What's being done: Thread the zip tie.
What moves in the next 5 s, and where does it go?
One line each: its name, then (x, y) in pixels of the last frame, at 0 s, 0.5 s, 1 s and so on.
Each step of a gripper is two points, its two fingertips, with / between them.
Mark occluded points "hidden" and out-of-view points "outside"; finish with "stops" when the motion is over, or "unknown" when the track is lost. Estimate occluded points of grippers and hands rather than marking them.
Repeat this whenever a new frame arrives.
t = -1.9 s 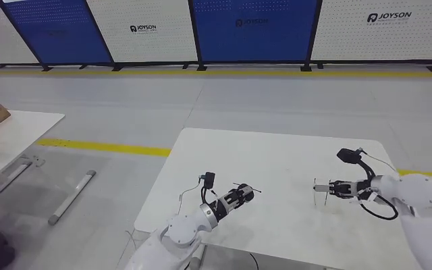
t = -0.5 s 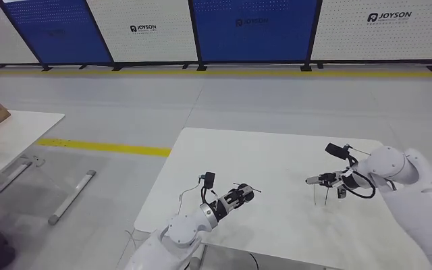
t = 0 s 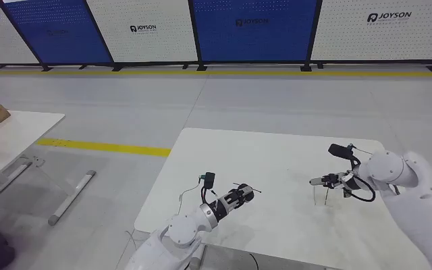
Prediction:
robot's right gripper: (310, 182)/(344, 191) (309, 185)/(342, 192) (312, 182)/(337, 191) (317, 185)/(334, 192) (319, 188)/(335, 194) (317, 190)/(336, 197) (320, 192)/(330, 196) (325, 193)/(325, 194) (324, 189)/(325, 189) (328, 183)/(328, 183) (328, 192)/(329, 192)

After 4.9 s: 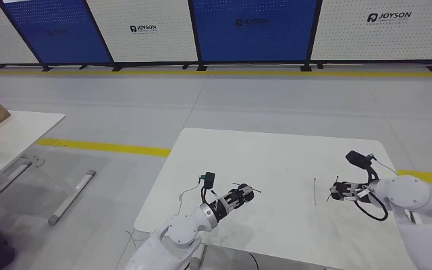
black zip tie: (247, 187) (247, 187) (247, 187) (252, 178) (252, 178) (252, 178) (252, 178) (252, 178) (252, 178) (252, 178) (254, 174)
black zip tie: (333, 189) (311, 186) (301, 186) (294, 179) (294, 178) (300, 171) (300, 171) (300, 171) (300, 171) (294, 171) (294, 171)
robot's left gripper: (253, 186)/(253, 186) (253, 186)/(253, 186) (253, 186)/(253, 186) (259, 177)/(259, 176) (259, 177)/(259, 177) (259, 177)/(259, 177) (259, 177)/(259, 177) (259, 177)/(259, 177) (259, 177)/(259, 177) (259, 177)/(259, 177) (260, 173)/(260, 173)
robot's right gripper: (330, 191)/(330, 191) (307, 186)/(307, 186) (298, 186)/(298, 186) (291, 178)/(291, 178) (290, 178)/(291, 178) (295, 170)/(295, 170) (295, 170)/(295, 170) (295, 170)/(295, 170) (295, 170)/(295, 170) (290, 170)/(290, 170) (290, 170)/(290, 170)

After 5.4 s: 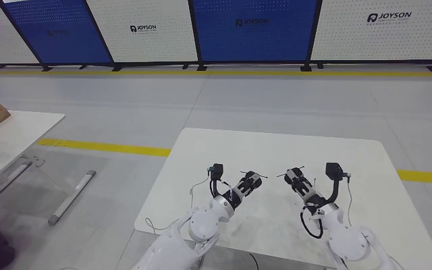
black zip tie: (290, 172) (283, 172) (282, 171) (283, 171) (281, 172) (280, 173) (279, 172) (278, 173) (278, 173) stops
robot's right gripper: (287, 170)/(287, 171) (280, 171)/(281, 171) (279, 170)/(279, 170) (279, 169)/(279, 169) (275, 173)/(276, 173) (279, 171)/(279, 171) (277, 171)/(277, 171) (274, 172)/(275, 172) (278, 170)/(278, 170) stops

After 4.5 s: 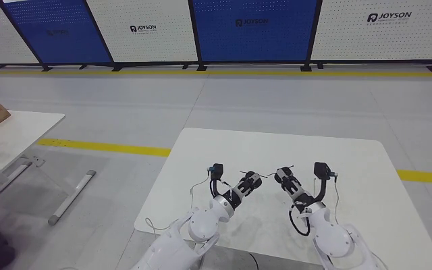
robot's right gripper: (277, 169)/(277, 170) (278, 171)/(278, 171) (279, 171)/(279, 171) (277, 171)/(277, 171) (271, 174)/(271, 174) (274, 171)/(274, 171) (270, 174)/(270, 174) (277, 171)/(277, 171) (275, 170)/(279, 174) (272, 173)/(277, 176) (272, 174)/(272, 174)

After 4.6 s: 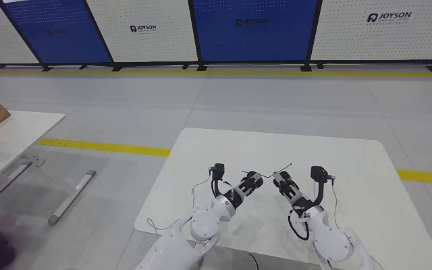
black zip tie: (279, 171) (278, 172) (277, 173) (276, 173) (276, 173) (276, 174) (273, 176) stops
robot's left gripper: (261, 172)/(261, 172) (262, 172)/(262, 172) (260, 175)/(261, 173) (257, 182)/(266, 173) (264, 177)/(264, 177) stops
robot's right gripper: (273, 172)/(277, 175) (271, 174)/(271, 174) (271, 174)/(272, 174) (272, 176)/(272, 176) (272, 176)/(272, 176) (271, 176)/(272, 176) (271, 172)/(285, 179) (271, 170)/(282, 175) (273, 173)/(273, 173) stops

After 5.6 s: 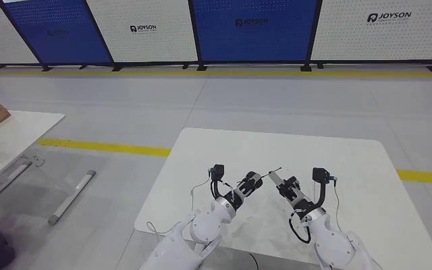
black zip tie: (269, 174) (270, 175) (271, 176) (272, 176) (274, 177) (275, 176) (275, 177) (275, 178) (274, 176) (272, 164) (272, 163)
robot's left gripper: (260, 173)/(260, 173) (262, 174)/(262, 174) (264, 176)/(264, 176) (264, 178)/(264, 177) (257, 179)/(265, 171) (261, 174)/(261, 174) (259, 176)/(263, 173) (260, 175)/(260, 175) (259, 174)/(259, 174) (254, 165)/(254, 165) (252, 163)/(252, 163)
robot's right gripper: (270, 173)/(286, 181) (270, 171)/(282, 177) (273, 174)/(273, 174) (274, 175)/(274, 175) (277, 174)/(277, 174) (279, 173)/(279, 174) (279, 174)/(279, 174) (277, 176)/(277, 176) (275, 175)/(281, 177) (277, 175)/(299, 185) (269, 182)/(295, 186)

